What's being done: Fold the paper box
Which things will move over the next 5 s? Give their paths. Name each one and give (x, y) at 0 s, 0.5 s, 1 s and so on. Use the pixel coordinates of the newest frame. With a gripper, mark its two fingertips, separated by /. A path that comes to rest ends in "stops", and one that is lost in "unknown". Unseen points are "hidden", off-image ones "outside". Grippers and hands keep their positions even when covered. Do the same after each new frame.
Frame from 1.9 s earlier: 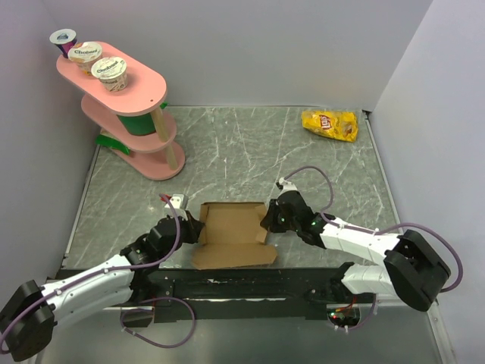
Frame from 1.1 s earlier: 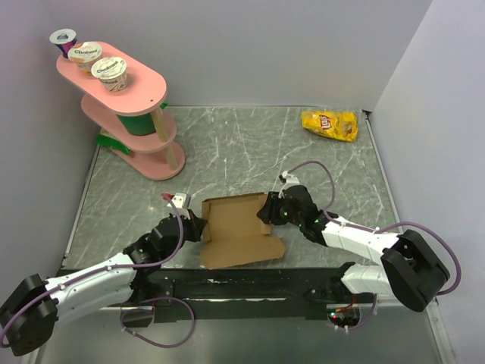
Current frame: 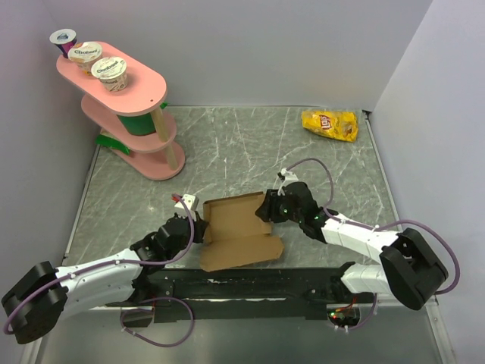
brown cardboard box: (239, 232) (238, 245) (236, 251) (236, 250) (236, 249) (237, 250) (238, 250) (232, 242) (227, 236) (226, 242) (226, 244)
robot's right gripper: (255, 212)/(265, 211) (253, 196)/(264, 196) (271, 204)/(280, 202) (277, 217)/(281, 215) (278, 215)/(279, 214) (275, 217)/(276, 217) (276, 219)/(280, 219) (275, 215)/(281, 215) (282, 208)/(287, 211) (272, 205)/(273, 210) (267, 205)/(266, 205)

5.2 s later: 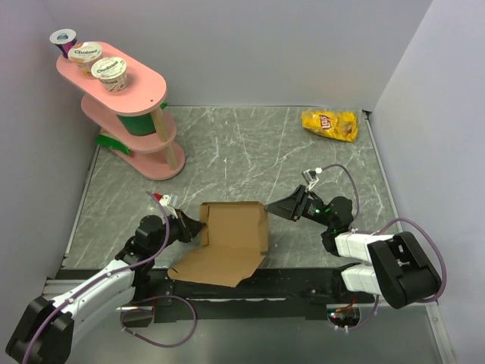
brown cardboard box: (226, 244) (222, 244) (224, 243) (224, 243) (225, 243) (228, 244) (233, 242) (238, 237) (243, 232) (245, 229) (238, 236)
robot's left gripper: (204, 223)/(204, 223) (204, 223)/(204, 223) (203, 224)/(203, 224) (202, 224)/(202, 224) (200, 224)/(200, 224) (201, 226)/(201, 226) (203, 228)/(203, 228) (207, 222)/(207, 222) (209, 217)/(209, 217) (214, 205)/(214, 205) (207, 215)/(207, 215)
robot's right gripper: (265, 206)/(265, 207) (258, 204)/(261, 201) (253, 211)/(258, 209) (249, 211)/(257, 209) (249, 213)/(259, 212) (252, 217)/(260, 216) (257, 216)/(265, 216) (264, 212)/(271, 213) (269, 208)/(273, 209) (275, 194)/(279, 195) (261, 208)/(273, 209)

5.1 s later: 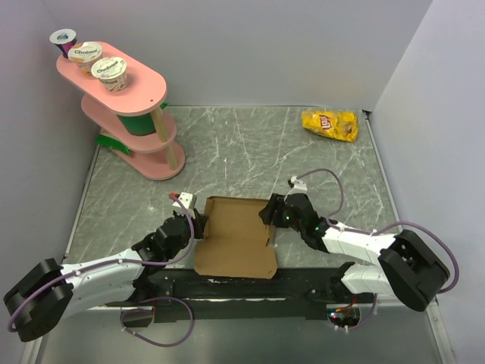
brown cardboard box: (237, 237) (236, 238) (231, 234) (231, 235) (232, 235) (234, 234) (238, 232) (239, 226) (248, 227) (258, 233) (260, 236)
robot's left gripper: (207, 215)/(207, 215) (206, 215)/(206, 215) (202, 214)/(202, 214) (203, 215)/(203, 215) (203, 216)/(203, 216) (202, 216)/(202, 216) (205, 220)/(205, 220) (206, 219)/(206, 219) (210, 215)/(210, 215) (225, 220)/(225, 220) (221, 221)/(221, 221)
robot's right gripper: (260, 212)/(274, 214) (267, 209)/(281, 209) (272, 225)/(280, 225) (266, 225)/(273, 223) (258, 219)/(266, 218) (259, 220)/(265, 220) (265, 219)/(267, 219) (265, 213)/(266, 214) (269, 206)/(270, 206) (281, 206)/(283, 206) (280, 207)/(282, 208)

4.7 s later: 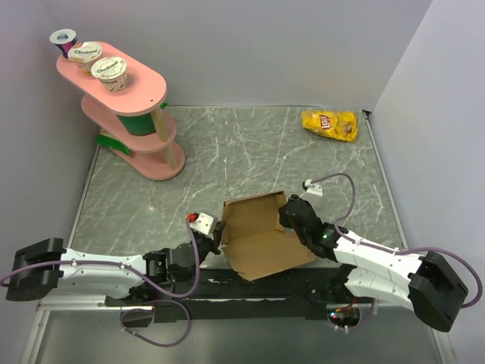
brown cardboard box: (261, 237) (259, 236) (254, 229) (249, 226) (249, 219) (245, 219) (242, 216) (244, 209) stops
robot's left gripper: (224, 221)/(224, 221) (220, 222)/(220, 222) (215, 216)/(215, 216) (214, 217)/(220, 218) (199, 198)/(222, 197) (223, 177)/(238, 177) (219, 211)/(230, 211) (222, 226)/(234, 226) (205, 220)/(220, 218) (192, 190)/(207, 188) (207, 183)/(217, 184)
robot's right gripper: (283, 208)/(284, 209) (280, 208)/(281, 209) (277, 206)/(278, 206) (270, 203)/(291, 205) (282, 188)/(304, 189) (277, 232)/(285, 230) (266, 227)/(278, 228) (256, 180)/(269, 182) (265, 174)/(281, 175) (273, 187)/(290, 188) (282, 215)/(298, 216)

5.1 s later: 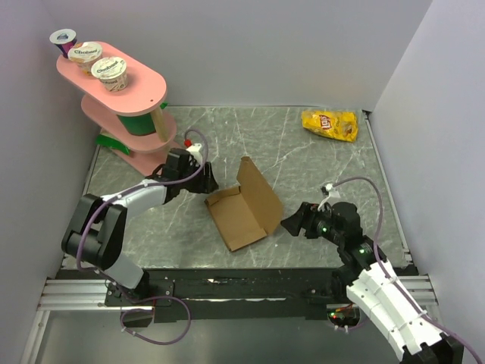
brown cardboard box: (246, 206) (248, 206) (252, 210) (252, 210) (254, 210) (257, 210) (258, 206) (259, 203) stops
robot's left gripper: (207, 186)/(217, 187) (211, 202)/(218, 203) (199, 210)/(218, 210) (211, 173)/(226, 177) (225, 174)/(235, 181) (233, 178)/(235, 180) (238, 180)/(238, 180) stops
robot's right gripper: (281, 222)/(297, 223) (274, 234)/(287, 235) (277, 217)/(293, 217) (285, 207)/(296, 207) (285, 207)/(294, 207) (286, 206)/(290, 206) (287, 205)/(287, 205) (288, 201)/(289, 201) (289, 199)/(290, 199) stops

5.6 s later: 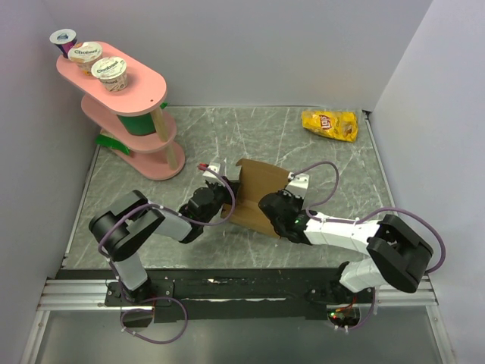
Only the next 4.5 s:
brown cardboard box: (258, 199) (255, 206) (248, 211) (242, 206) (240, 194) (238, 193) (238, 193) (238, 193) (243, 195) (252, 197)
robot's left gripper: (242, 183)/(242, 183) (236, 187)/(243, 189) (220, 194)/(232, 198) (216, 203)/(225, 205) (211, 202)/(226, 205) (238, 214)/(252, 226) (212, 201)/(231, 203) (191, 186)/(210, 184) (204, 193)/(219, 192) (214, 215)/(229, 215)
robot's right gripper: (290, 197)/(290, 198) (287, 199)/(287, 199) (275, 197)/(275, 197) (269, 196)/(269, 196) (262, 196)/(271, 196) (264, 197)/(288, 199) (266, 218)/(281, 218) (249, 230)/(262, 235) (250, 226)/(264, 233) (281, 218)/(293, 224)

